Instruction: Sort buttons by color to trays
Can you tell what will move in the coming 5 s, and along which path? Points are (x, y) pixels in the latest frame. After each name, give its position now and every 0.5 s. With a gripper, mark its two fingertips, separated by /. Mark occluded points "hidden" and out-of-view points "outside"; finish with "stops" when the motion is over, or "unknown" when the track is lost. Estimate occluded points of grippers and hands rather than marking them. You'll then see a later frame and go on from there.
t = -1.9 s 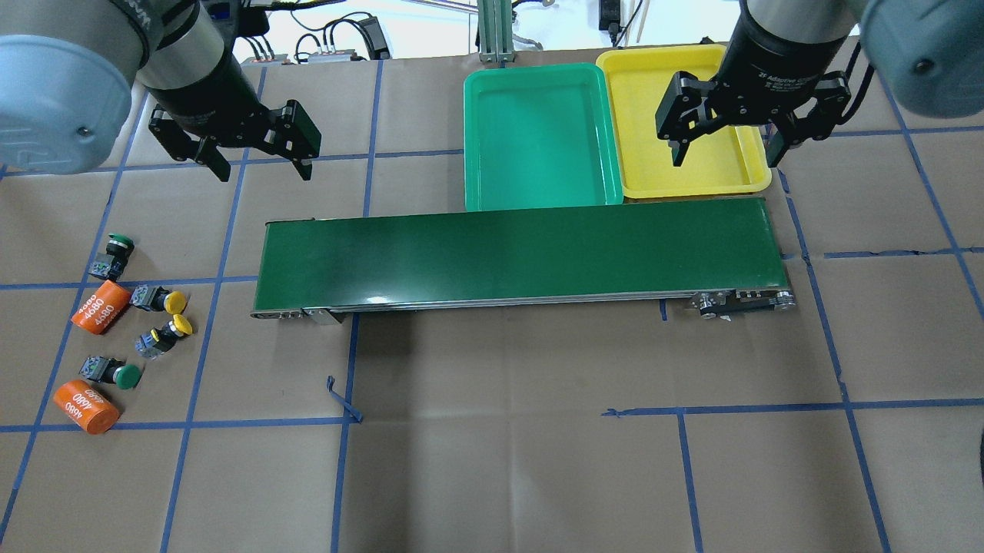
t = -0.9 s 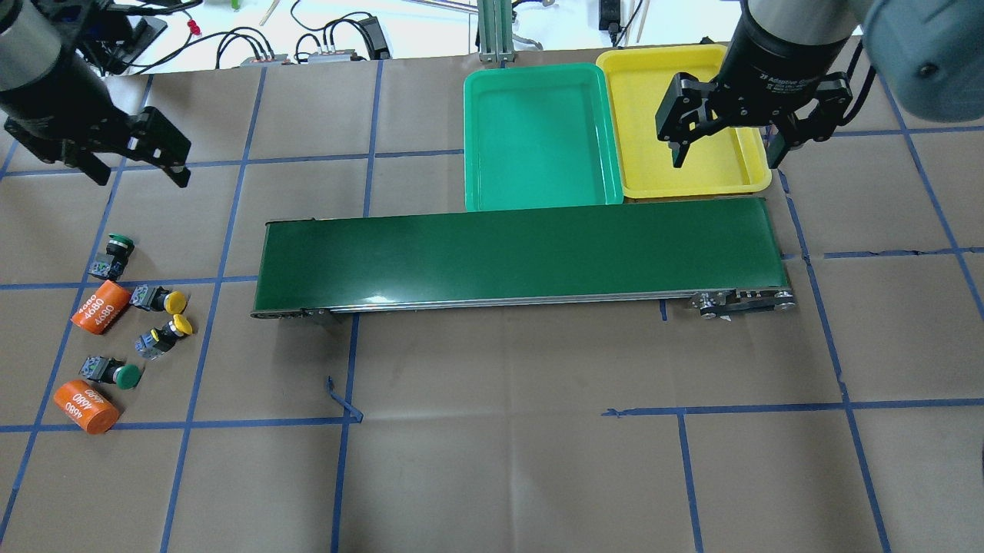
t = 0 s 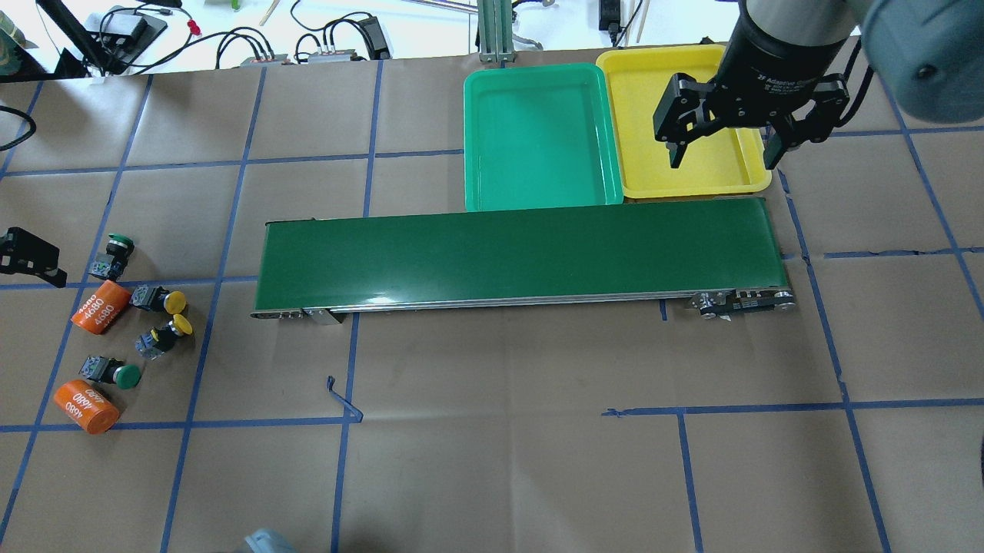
orange cylinder: (86, 407) (86, 407) (81, 411) (76, 416) (69, 411) (54, 369) (93, 330) (191, 294) (289, 257) (353, 240) (363, 251)
robot's left gripper: outside/(61, 282) (23, 352)/(83, 327) (41, 396)/(97, 364) (51, 436)/(104, 400) (66, 430)/(100, 407) (49, 404)/(79, 386) (63, 301)/(96, 284) (194, 243)/(217, 219) (312, 236)/(326, 211) (347, 264)/(360, 240) (342, 274)/(359, 241)
robot's right gripper: (676, 161)/(762, 163) (676, 161)/(762, 163) (677, 162)/(763, 164) (676, 162)/(763, 164) (677, 161)/(763, 163) (676, 161)/(763, 163) (676, 161)/(762, 163) (676, 161)/(763, 163) (677, 161)/(763, 162) (676, 174)/(753, 154) (686, 208)/(726, 158)

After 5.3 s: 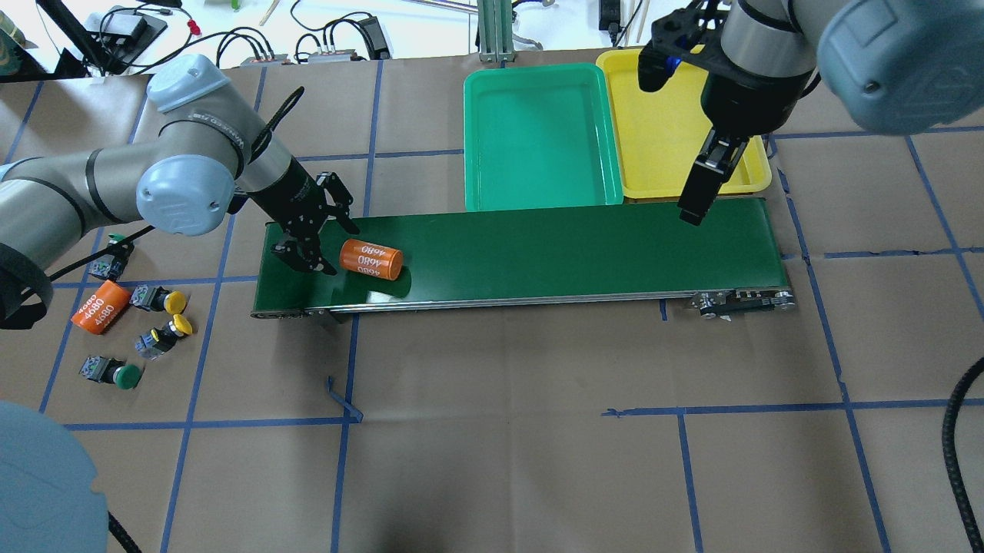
orange cylinder: (371, 260) (418, 257) (443, 255) (478, 252) (507, 251) (545, 249) (580, 248) (612, 246) (645, 245) (679, 244) (707, 242)
orange cylinder: (100, 307) (100, 307) (100, 307) (100, 307) (100, 307) (94, 291) (156, 228) (262, 206) (309, 224) (336, 249) (354, 252)
robot's left gripper: (297, 263)/(326, 217) (187, 260)/(234, 224) (104, 262)/(156, 254) (69, 281)/(105, 298) (86, 295)/(116, 314) (94, 292)/(111, 302) (148, 229)/(164, 243) (269, 196)/(275, 219) (333, 216)/(334, 241) (342, 245)/(343, 270) (338, 233)/(341, 273)
robot's right gripper: (696, 237)/(710, 179) (697, 243)/(682, 185) (667, 235)/(644, 178) (647, 233)/(623, 175) stops

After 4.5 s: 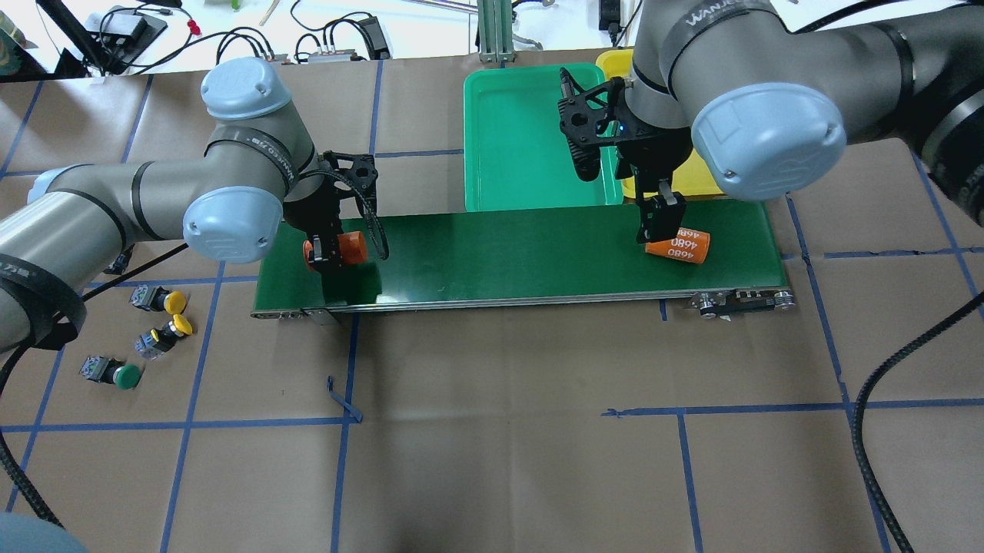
orange cylinder: (678, 244) (706, 242) (734, 240) (767, 237) (840, 276) (850, 283) stops
orange cylinder: (335, 249) (354, 252) (372, 255) (404, 254) (446, 252) (479, 249) (511, 248) (541, 246) (570, 245) (604, 244) (643, 242)
green push button: (111, 372) (111, 372) (111, 372) (111, 372) (111, 372) (111, 372) (111, 372) (108, 363) (104, 352) (126, 308) (206, 241)
robot's left gripper: (342, 244)/(343, 270) (339, 234)/(341, 273) (307, 209)/(312, 259) (217, 209)/(229, 259) (142, 243)/(147, 293) (108, 300)/(105, 351) (118, 328)/(100, 380) (118, 348)/(99, 394) (108, 351)/(100, 375) (108, 288)/(103, 312) (198, 231)/(197, 253)

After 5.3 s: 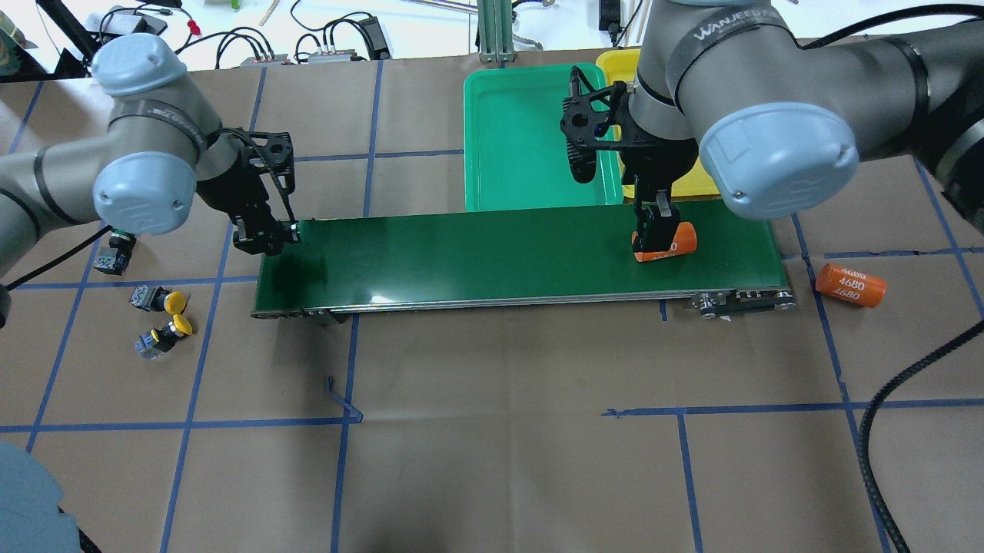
orange cylinder: (664, 241) (697, 239) (729, 238) (760, 236) (786, 232) (812, 228) (826, 226) hidden hidden (826, 226) (826, 226)
green push button: (283, 233) (315, 240) (348, 246) (379, 250) (407, 249) (434, 248) (466, 247) (501, 246) (521, 219) (538, 184) (545, 155)
yellow push button: (158, 300) (158, 300) (158, 300) (158, 300) (158, 300) (158, 300) (157, 297) (153, 292) (196, 274) (254, 252) (292, 251)
robot's left gripper: (273, 232)/(273, 253) (307, 242)/(308, 267) (233, 210)/(232, 257) (152, 240)/(134, 288) (141, 268)/(122, 314) (159, 273)/(137, 318) (166, 283)/(148, 318) (160, 285)/(149, 306) (175, 255)/(167, 277) (241, 235)/(238, 256) (293, 243)/(293, 264)
robot's right gripper: (640, 246)/(630, 185) (640, 247)/(630, 185) (638, 251)/(628, 190) (616, 251)/(607, 191) (519, 243)/(515, 187) (451, 243)/(452, 190) (465, 259)/(463, 208) (508, 268)/(508, 221) (530, 255)/(530, 232) (542, 206)/(540, 184) (550, 153)/(549, 132)

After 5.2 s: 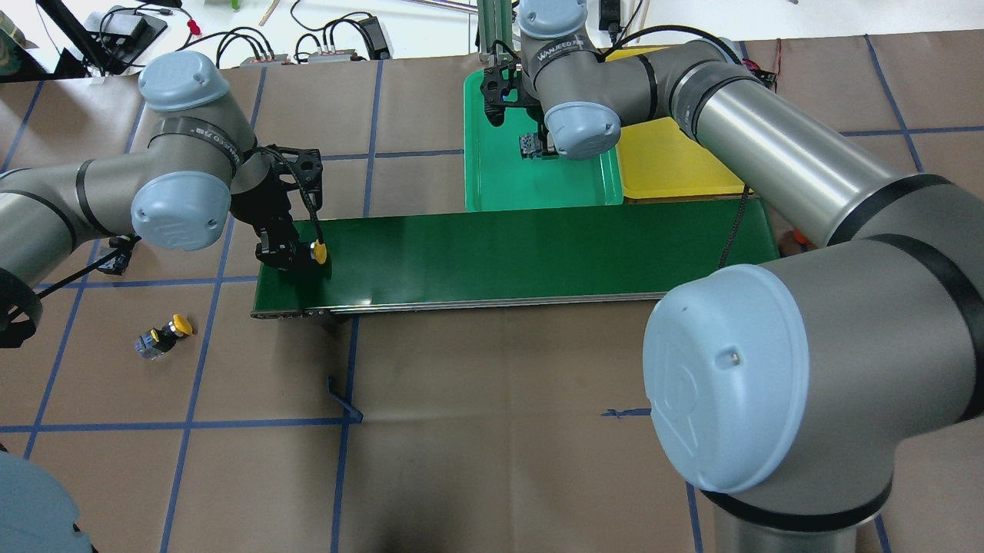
yellow push button: (301, 253) (331, 253) (361, 252) (391, 250) (420, 249) (457, 247) (486, 242) (520, 218) (582, 167) (656, 132) (687, 144)
yellow push button: (163, 335) (163, 335) (163, 335) (162, 335) (161, 335) (166, 343) (168, 342) (167, 316) (204, 261) (282, 232) (319, 249)
robot's left gripper: (293, 240)/(293, 265) (246, 222)/(250, 269) (159, 265)/(169, 311) (142, 292)/(153, 337) (151, 312)/(160, 351) (159, 325)/(168, 366) (164, 335)/(170, 368) (158, 327)/(162, 348) (201, 250)/(201, 273) (297, 230)/(294, 252) (308, 243)/(307, 265)
robot's right gripper: (549, 152)/(548, 128) (553, 154)/(552, 107) (567, 164)/(566, 114) (533, 215)/(537, 161) (456, 247)/(464, 193) (457, 266)/(461, 214) (496, 263)/(499, 222) (525, 232)/(527, 214) (598, 173)/(597, 154) (677, 123)/(673, 105) (704, 135)/(697, 103)

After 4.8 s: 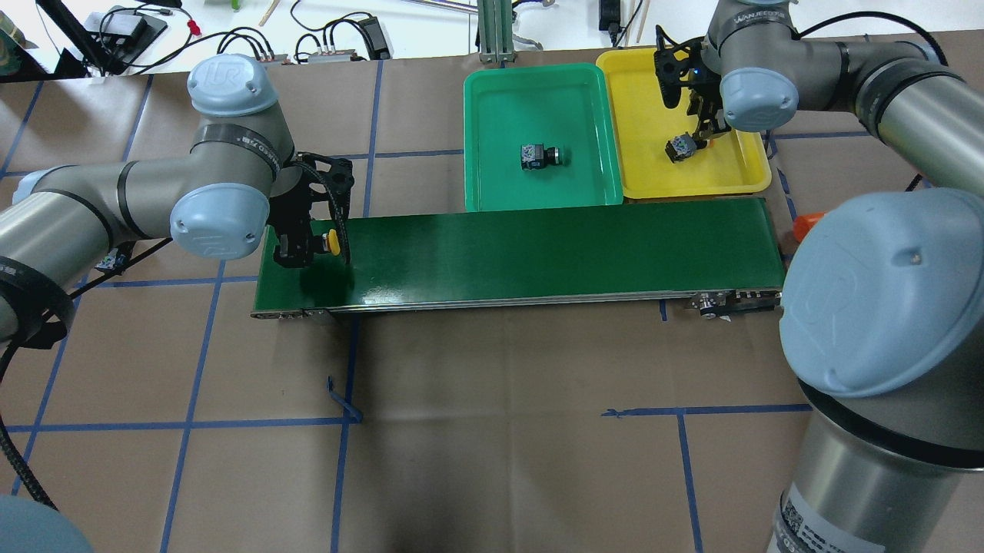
yellow push button: (314, 243) (330, 262) (366, 255) (395, 254) (422, 252) (462, 252) (494, 251) (542, 211) (595, 162) (646, 113) (658, 108)
green push button: (115, 252) (115, 252) (115, 252) (115, 252) (115, 252) (115, 252) (121, 245) (183, 239) (258, 235) (331, 231) (346, 260)
robot's left gripper: (308, 241)/(306, 263) (291, 225)/(289, 267) (166, 213)/(175, 261) (66, 242)/(100, 274) (74, 248)/(114, 268) (98, 251)/(135, 266) (113, 253)/(130, 260) (153, 215)/(168, 227) (259, 193)/(266, 213) (326, 233)/(325, 256) (338, 252)/(337, 275)
robot's right gripper: (700, 133)/(694, 110) (685, 135)/(679, 87) (581, 171)/(582, 119) (504, 211)/(509, 156) (460, 248)/(461, 193) (462, 272)/(458, 220) (493, 269)/(490, 218) (520, 242)/(519, 218) (577, 186)/(574, 163) (643, 121)/(635, 101) (661, 112)/(649, 87)

